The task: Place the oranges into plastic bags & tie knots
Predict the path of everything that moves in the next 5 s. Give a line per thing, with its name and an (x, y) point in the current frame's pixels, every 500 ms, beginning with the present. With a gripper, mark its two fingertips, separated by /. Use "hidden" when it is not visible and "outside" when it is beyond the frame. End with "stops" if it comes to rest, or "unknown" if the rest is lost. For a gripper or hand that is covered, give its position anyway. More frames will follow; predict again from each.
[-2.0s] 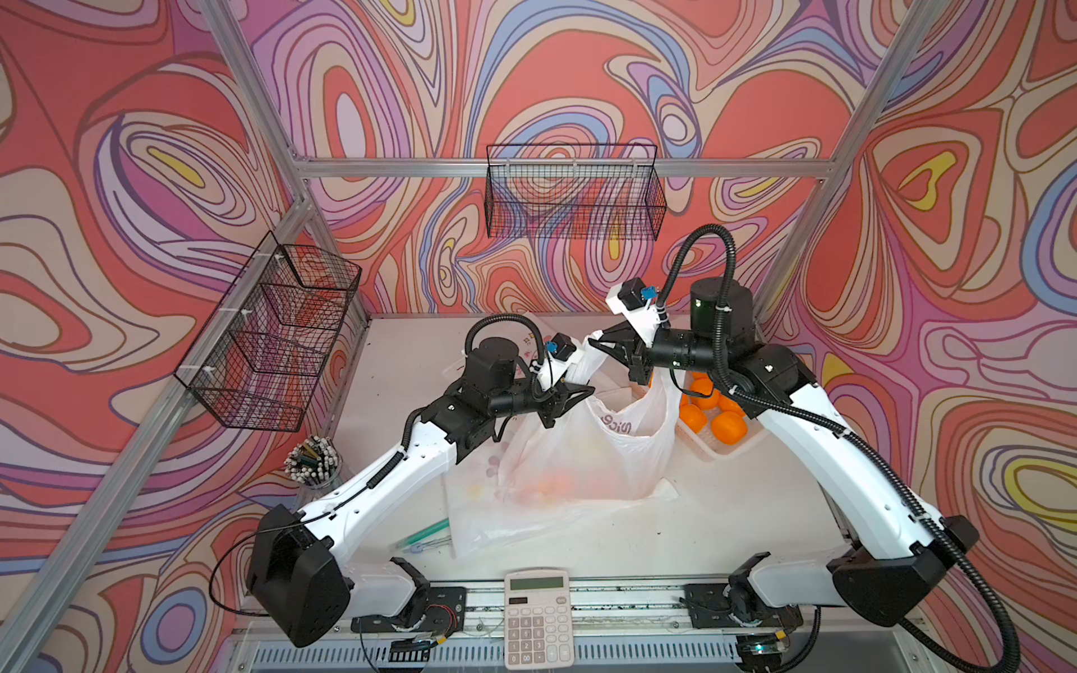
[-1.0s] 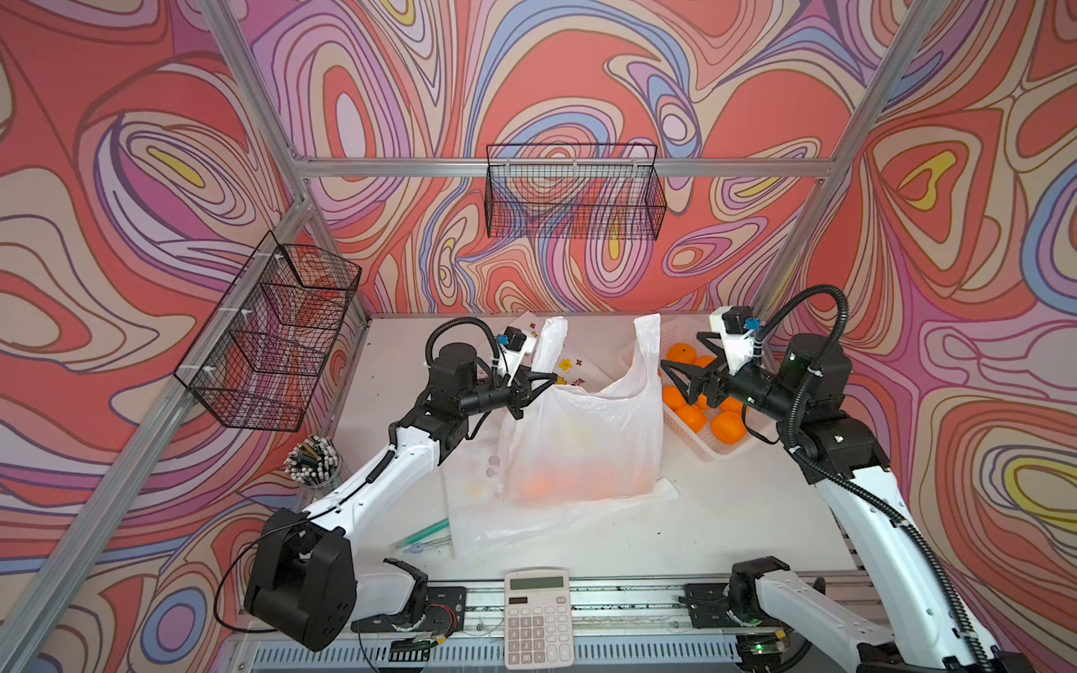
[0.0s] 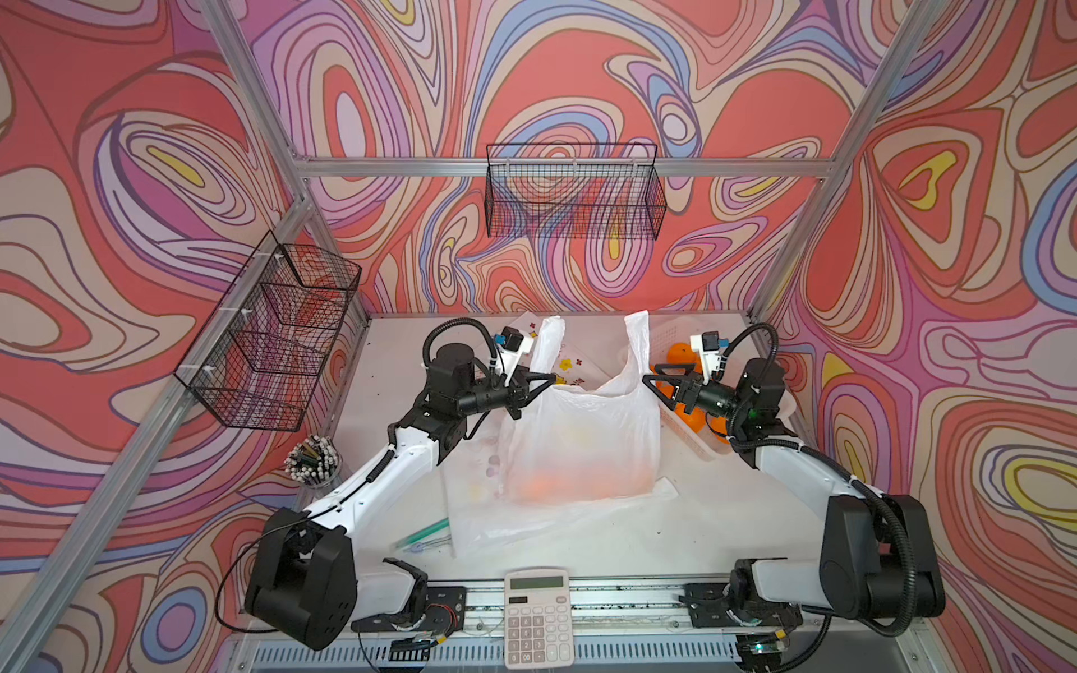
plastic bag filled with oranges: (582, 434) (582, 436) (580, 446) (581, 459) stops
robot's left gripper: (555, 379)/(555, 379) (555, 378)/(555, 378) (562, 388)/(562, 388) (579, 411)/(580, 413) (587, 421)/(589, 427) (593, 419)/(594, 427) (593, 422)/(593, 422) (593, 422)/(593, 422) (592, 423)/(592, 423) (590, 418)/(590, 418) (586, 412)/(586, 412)
robot's right gripper: (644, 378)/(655, 368) (625, 378)/(627, 374) (630, 383)/(630, 383) (610, 423)/(610, 423) (603, 422)/(603, 422) (595, 430)/(595, 430) (600, 434)/(602, 422) (621, 394)/(635, 367) (603, 383)/(608, 359) (610, 390)/(610, 390) (614, 418)/(614, 406)

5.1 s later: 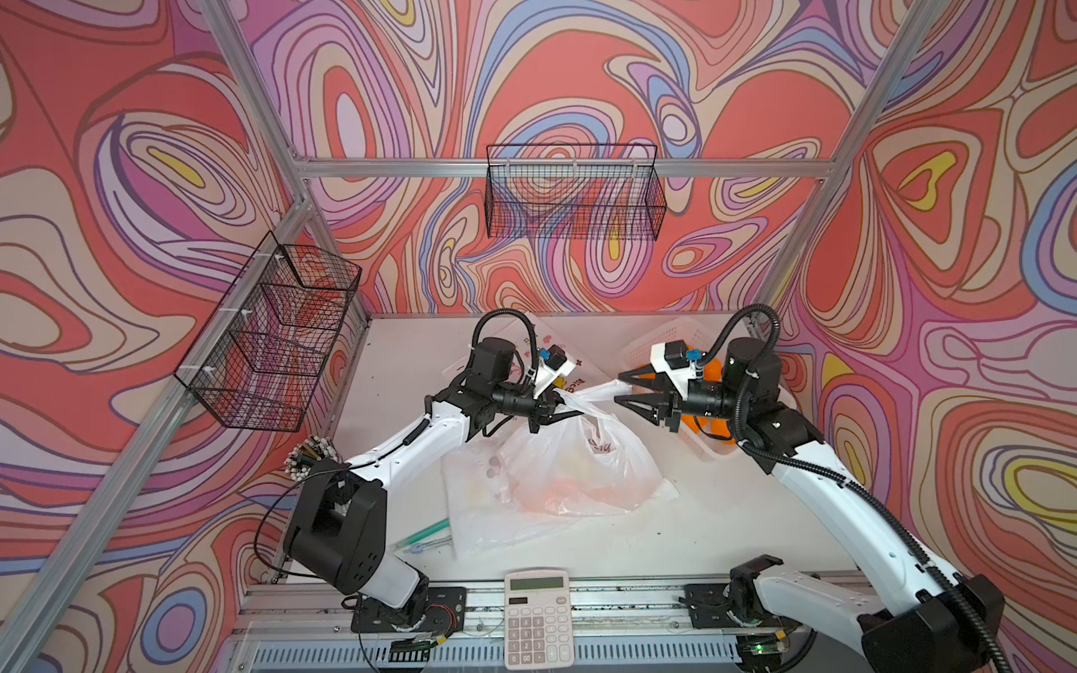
robot's left gripper: (584, 411)/(584, 411) (584, 410)/(584, 410) (582, 414)/(582, 414) (580, 411)/(580, 411) (578, 408)/(578, 408) (577, 405)/(577, 405) (560, 394)/(568, 402) (511, 385)/(526, 394) (557, 410)/(564, 415) (559, 413)/(570, 421) (534, 397)/(546, 403)
robot's right gripper: (615, 398)/(618, 379) (603, 367)/(612, 345) (586, 420)/(588, 388) (579, 425)/(584, 405) (585, 411)/(587, 407) (569, 401)/(569, 401) (562, 391)/(562, 391) (563, 395)/(563, 395) stops

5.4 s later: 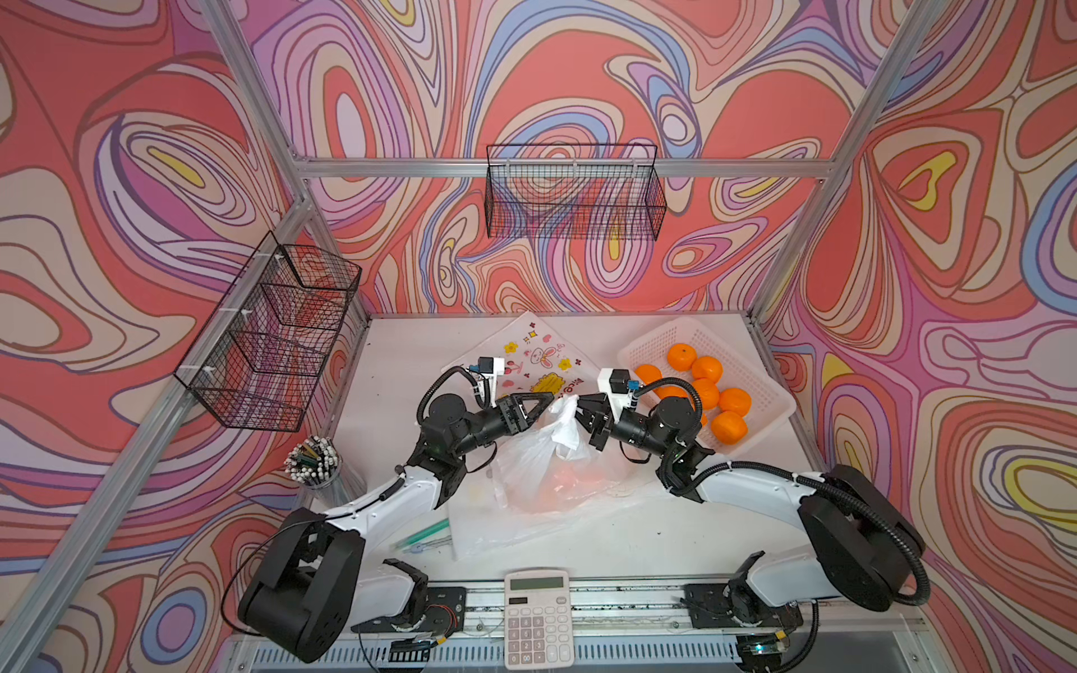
plastic bag filled with oranges: (560, 463) (560, 463) (560, 463) (559, 463) (559, 463) (559, 463) (557, 462) (552, 458) (544, 442) (544, 439) (545, 449)
robot's left gripper: (546, 398)/(552, 397) (550, 404)/(553, 399) (548, 407)/(553, 402) (558, 404)/(561, 401) (557, 396)/(557, 396) (555, 400)/(555, 400) (555, 397)/(555, 397) (553, 399)/(553, 399) (546, 348)/(546, 348) (533, 368)/(534, 368) (478, 398)/(478, 398)
robot's right gripper: (561, 399)/(561, 399) (558, 400)/(558, 400) (559, 396)/(559, 396) (557, 398)/(557, 398) (557, 398)/(557, 398) (573, 415)/(588, 393) (551, 455)/(569, 420) (554, 425)/(555, 423) (567, 366)/(567, 366) (589, 375)/(589, 375) (611, 397)/(611, 397)

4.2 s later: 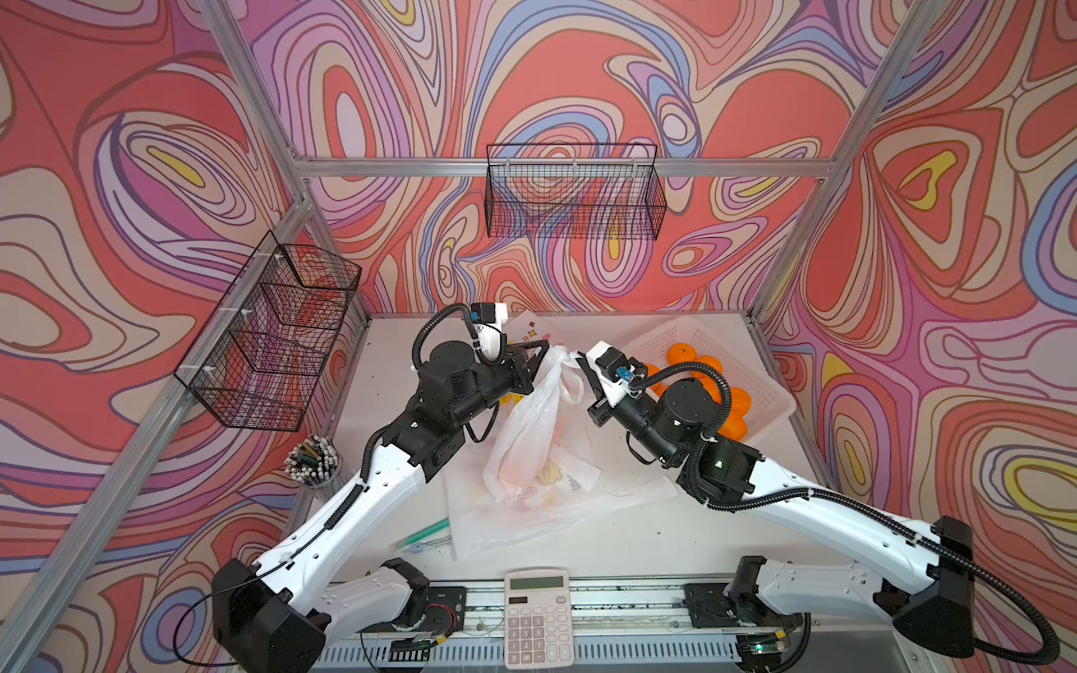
plastic bag filled with oranges: (540, 432) (547, 444) (543, 451) (541, 454) (544, 453) (544, 453) (544, 453) (543, 452) (542, 449) (548, 445) (578, 439)
robot's left gripper: (547, 343)/(547, 343) (509, 383)/(509, 383) (469, 414)/(469, 414) (467, 418)/(467, 418) (460, 409)/(475, 407) (455, 401)/(483, 397) (461, 433)/(485, 404) (476, 419)/(485, 404) (478, 406)/(478, 406) (480, 406)/(480, 406) (500, 363)/(500, 363)
robot's right gripper: (577, 355)/(577, 355) (598, 386)/(598, 386) (618, 408)/(618, 408) (624, 415)/(624, 415) (568, 390)/(591, 375) (549, 419)/(575, 393) (579, 439)/(597, 404) (580, 425)/(586, 411) (590, 408)/(590, 408) (614, 411)/(614, 411) (641, 376)/(641, 376)

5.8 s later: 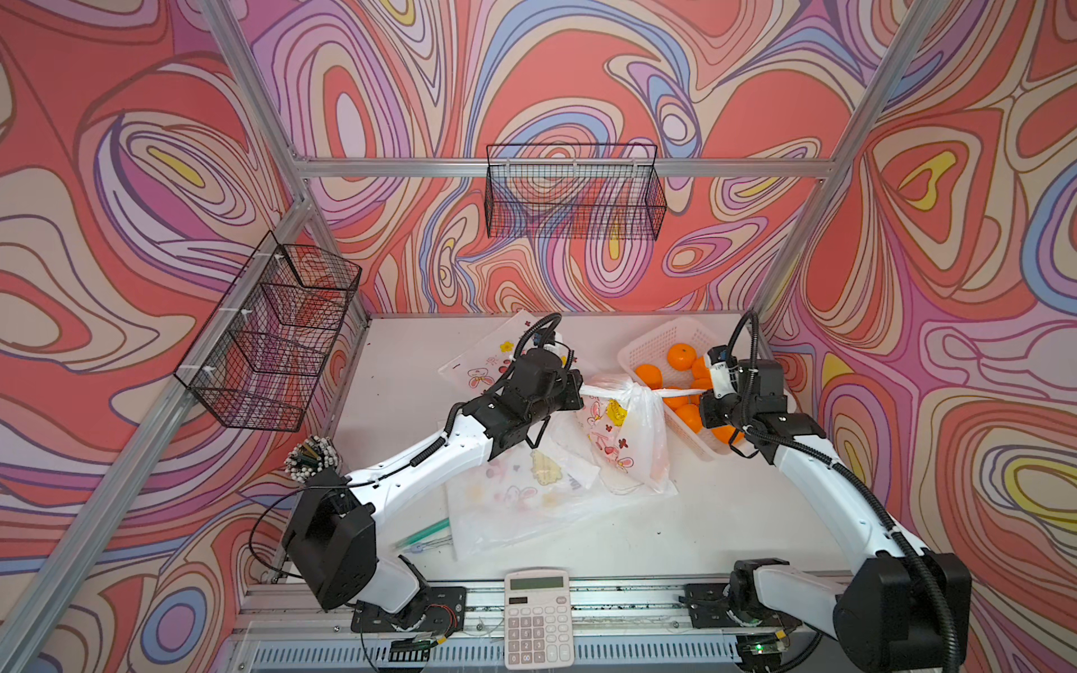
empty printed plastic bag: (528, 370) (528, 370) (528, 370) (528, 370) (528, 370) (520, 366) (507, 357) (506, 349) (524, 368) (535, 388) (538, 397)
robot's left gripper: (580, 378)/(581, 378) (527, 379)/(556, 380) (509, 398)/(534, 407) (546, 410)/(568, 431) (546, 408)/(561, 423) (552, 415)/(552, 415) (512, 368)/(512, 368) (497, 315)/(497, 315) (530, 351)/(530, 351) (546, 363)/(546, 363) (549, 369)/(549, 369)
robot's right gripper: (706, 396)/(706, 396) (704, 390)/(734, 385) (696, 384)/(732, 377) (692, 387)/(728, 381) (692, 389)/(728, 383) (694, 389)/(730, 382) (693, 388)/(729, 384) (684, 370)/(716, 373) (617, 370)/(631, 380) (587, 373)/(600, 384) (580, 371)/(589, 379)

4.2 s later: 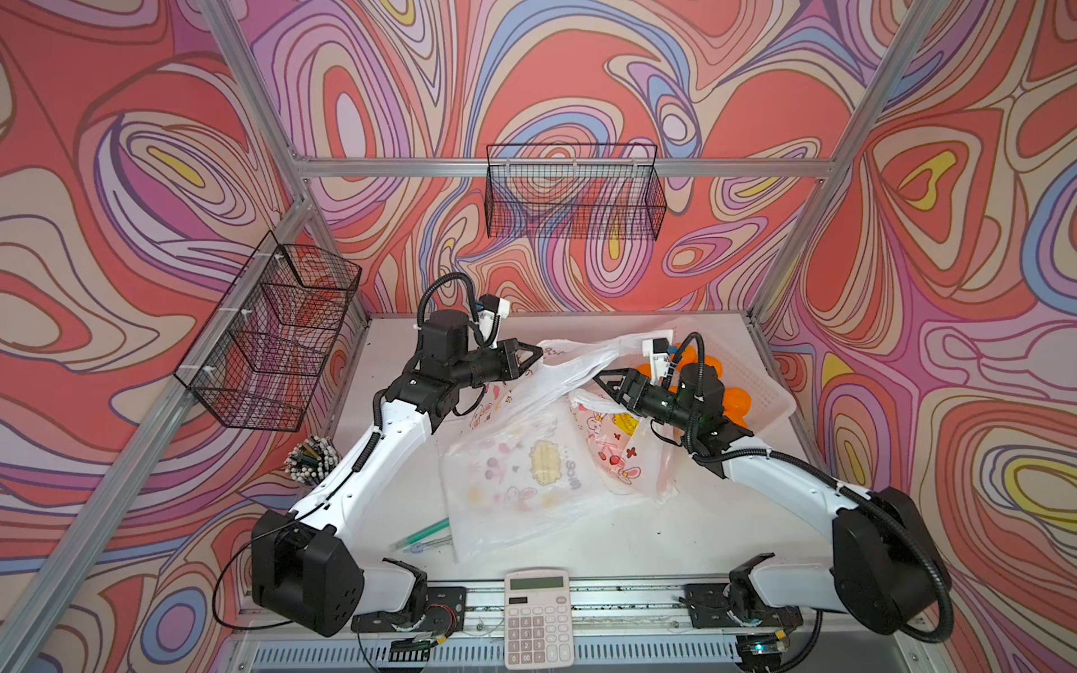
empty printed plastic bag: (533, 382) (536, 391) (542, 401) (558, 410) (561, 416) (560, 414) (551, 404) (542, 394) (536, 388) (532, 384) (529, 380)
robot's left gripper: (541, 352)/(541, 352) (548, 369)/(548, 369) (549, 368)/(549, 368) (546, 378)/(564, 384) (571, 391)/(592, 405) (581, 392)/(600, 406) (585, 395)/(585, 395) (547, 360)/(547, 360) (541, 354)/(541, 354) (523, 353)/(523, 353) (530, 352)/(530, 352)
robot's right gripper: (595, 373)/(607, 383) (587, 367)/(599, 377) (580, 379)/(582, 381) (589, 384)/(589, 384) (590, 388)/(590, 388) (590, 389)/(590, 389) (592, 395)/(592, 395) (608, 406)/(610, 406) (619, 382)/(650, 382) (708, 355)/(745, 369) (697, 360)/(727, 380)

